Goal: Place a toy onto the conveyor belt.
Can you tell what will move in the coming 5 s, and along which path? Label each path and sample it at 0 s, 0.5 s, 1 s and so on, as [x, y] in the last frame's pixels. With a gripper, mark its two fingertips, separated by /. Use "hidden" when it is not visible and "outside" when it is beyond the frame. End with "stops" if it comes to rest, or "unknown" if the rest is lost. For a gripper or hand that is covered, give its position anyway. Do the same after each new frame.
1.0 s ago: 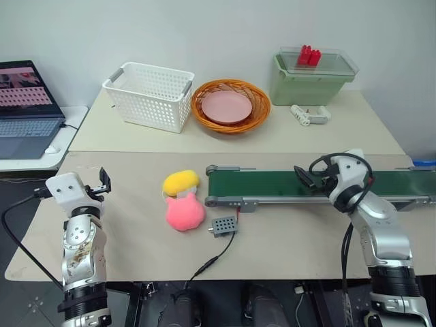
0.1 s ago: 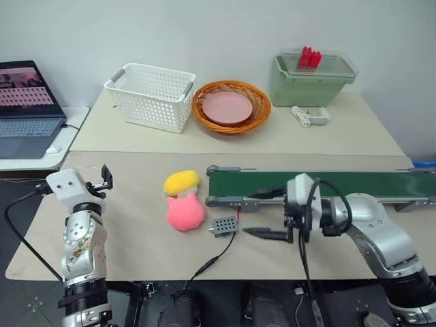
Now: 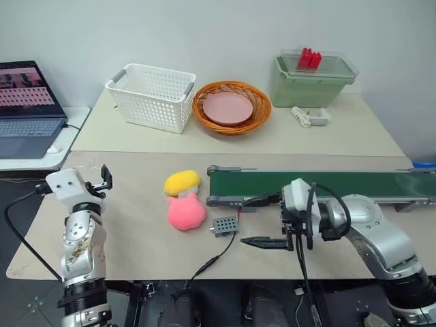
pink plush toy: [185, 212] [185, 212] [185, 212] [188, 211] [193, 211] [195, 211] [192, 192] [187, 165] [226, 170] [223, 179] [227, 178]
left gripper: [104, 165]/[74, 172] [135, 187]/[117, 192] [166, 209]/[160, 213] [180, 211]/[175, 214] [189, 202]/[183, 206] [192, 209]/[186, 210] [189, 192]/[183, 191] [185, 166]/[178, 164] [223, 170]/[217, 176] [221, 179]/[214, 184] [225, 174]/[217, 184]
right gripper: [240, 240]/[242, 204] [240, 238]/[243, 203] [240, 235]/[244, 203] [242, 231]/[246, 200] [243, 228]/[249, 198] [243, 228]/[250, 197] [243, 225]/[251, 195] [244, 221]/[251, 193] stops

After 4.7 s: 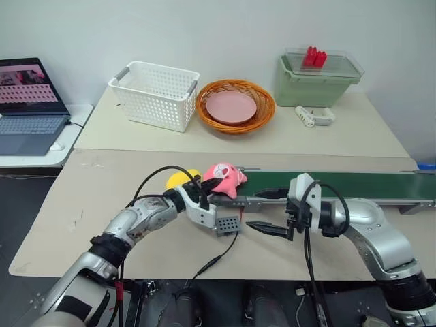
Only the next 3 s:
pink plush toy: [223, 180] [230, 177] [236, 175] [247, 176] [281, 177] [320, 177] [349, 176]
left gripper: [222, 179]/[215, 187] [227, 170]/[217, 182] [231, 161]/[219, 178] [211, 171]/[208, 191] [182, 148]/[162, 138] [133, 145]/[104, 143] [102, 150]/[69, 157]
right gripper: [245, 223]/[254, 195] [246, 222]/[254, 194] [246, 221]/[255, 193] [246, 218]/[255, 190] [246, 216]/[255, 189] [257, 182]/[275, 163] [268, 153]/[293, 142]

